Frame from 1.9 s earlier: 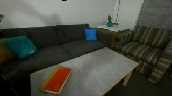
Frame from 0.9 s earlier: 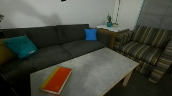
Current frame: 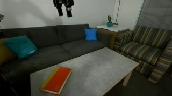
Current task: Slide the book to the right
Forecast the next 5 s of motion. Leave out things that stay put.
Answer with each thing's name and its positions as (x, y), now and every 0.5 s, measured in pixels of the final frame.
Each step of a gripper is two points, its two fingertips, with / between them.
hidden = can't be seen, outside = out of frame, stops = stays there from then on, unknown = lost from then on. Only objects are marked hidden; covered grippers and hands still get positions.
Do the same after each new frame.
gripper: (71, 16)/(62, 16) (71, 26)/(63, 24) (67, 34)/(58, 32) (67, 34)/(59, 32) (62, 38)/(53, 36) (57, 44)/(48, 41) (56, 50)/(47, 48) (56, 50)/(47, 47) (55, 55)/(46, 52) (54, 59)/(45, 56) (50, 62)/(41, 59)

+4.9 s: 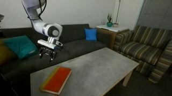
orange book with yellow spine: (56, 80) (56, 80) (56, 80) (56, 80) (56, 80) (56, 80) (56, 80) (57, 81) (58, 81) (62, 83) (65, 85)
gripper: (50, 62)/(42, 58) (50, 62)/(41, 59) (48, 65)/(40, 62) (45, 68)/(40, 65) (45, 70)/(44, 70) (48, 71)/(48, 71) (50, 72)/(50, 72) (49, 73)/(49, 73) (50, 76)/(50, 76) (54, 78)/(54, 78) (56, 81)/(56, 81)

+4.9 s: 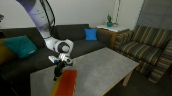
orange book with yellow spine: (65, 85) (65, 85) (65, 85) (65, 85) (65, 85) (65, 85) (66, 85) (69, 85) (71, 86) (72, 87) (73, 89)
gripper: (55, 80)/(55, 80) (56, 85)/(56, 85) (53, 87)/(53, 87) (50, 73)/(49, 73) (55, 67)/(55, 67) (54, 72)/(54, 71) (58, 76)/(58, 76) (64, 75)/(64, 75) (66, 77)/(66, 77) (67, 80)/(67, 80) (69, 80)/(69, 80)

